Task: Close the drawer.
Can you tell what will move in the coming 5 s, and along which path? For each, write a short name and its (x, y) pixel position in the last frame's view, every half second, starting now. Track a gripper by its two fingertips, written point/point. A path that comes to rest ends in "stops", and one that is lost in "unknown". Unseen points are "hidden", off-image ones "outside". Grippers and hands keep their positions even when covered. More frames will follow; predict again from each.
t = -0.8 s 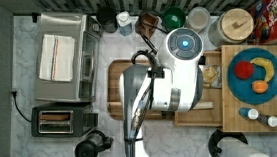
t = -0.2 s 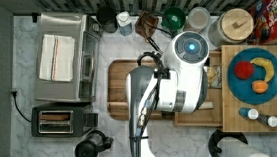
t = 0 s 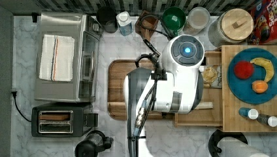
wooden drawer with black handle: (198, 88) (198, 88) (198, 88) (198, 88) (198, 88) (198, 88) (198, 88) (204, 88) (215, 88) (233, 88) (237, 88)
bag of potato chips: (204, 77) (204, 77) (204, 77) (204, 77) (204, 77) (204, 77) (204, 77) (210, 77) (221, 77) hidden hidden
pale rectangular stick: (200, 105) (200, 105) (200, 105) (200, 105) (200, 105) (200, 105) (200, 105) (206, 106) (217, 106) hidden hidden
gripper: (169, 74)/(161, 67) (163, 78)/(144, 70) (141, 81)/(134, 80) (144, 76)/(140, 76) (157, 84)/(153, 84) (160, 84)/(156, 84) (164, 80)/(161, 81) (169, 79)/(166, 80) (181, 79)/(177, 80) (204, 78)/(201, 79) (212, 78)/(209, 78)

